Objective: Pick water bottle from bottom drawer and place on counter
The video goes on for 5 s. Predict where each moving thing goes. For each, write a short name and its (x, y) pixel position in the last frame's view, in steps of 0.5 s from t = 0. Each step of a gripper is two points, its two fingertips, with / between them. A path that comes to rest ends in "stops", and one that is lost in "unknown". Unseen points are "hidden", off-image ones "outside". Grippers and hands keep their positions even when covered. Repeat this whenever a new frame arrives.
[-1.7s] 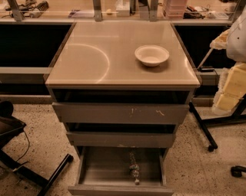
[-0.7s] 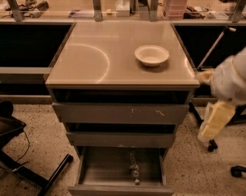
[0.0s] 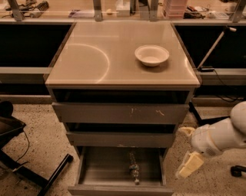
robot gripper: (180, 176)/(180, 130) (167, 180)/(169, 139) (154, 184)/(159, 148) (138, 183)/(149, 156) (130, 176)/(146, 157) (124, 178)/(144, 159) (121, 179)/(145, 159) (122, 176)/(149, 157) (127, 171)/(155, 155) (131, 161)/(162, 148) (127, 161)/(158, 150)

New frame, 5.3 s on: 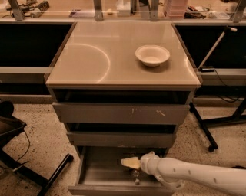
clear plastic water bottle: (134, 167) (134, 167) (134, 167) (134, 167) (134, 167) (127, 167) (125, 165) (114, 160) (104, 156) (101, 154) (104, 155)
robot gripper: (122, 162)/(152, 152) (115, 165)/(144, 158) (115, 167)/(143, 161) (120, 165)/(147, 161) (118, 168)/(145, 163) (111, 172)/(137, 166) (107, 174)/(132, 167) (109, 173)/(129, 168) (113, 172)/(121, 169) (112, 172)/(124, 169) (107, 174)/(132, 167)

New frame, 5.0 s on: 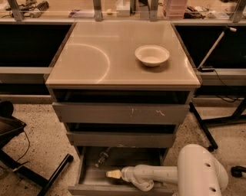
robot gripper: (107, 174)/(132, 167) (106, 174)/(131, 167) (105, 174)/(130, 166) (103, 175)/(127, 165) (99, 175)/(122, 164) (94, 175)/(118, 163) (93, 175)/(116, 162) (90, 169)/(114, 159) (86, 162)/(111, 154) (85, 161)/(109, 154) (83, 161)/(108, 155)

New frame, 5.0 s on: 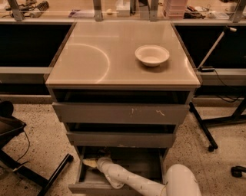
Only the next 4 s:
clear plastic water bottle: (102, 154) (99, 154) (98, 154) (94, 154) (90, 155) stops
gray drawer: (121, 170) (121, 170) (121, 170) (121, 168) (121, 166) stops
robot gripper: (83, 161)/(108, 155) (81, 162)/(105, 155) (81, 162)/(105, 155) (81, 159)/(100, 154) (82, 157)/(96, 153) (86, 154)/(96, 152) (91, 152)/(95, 150) stops

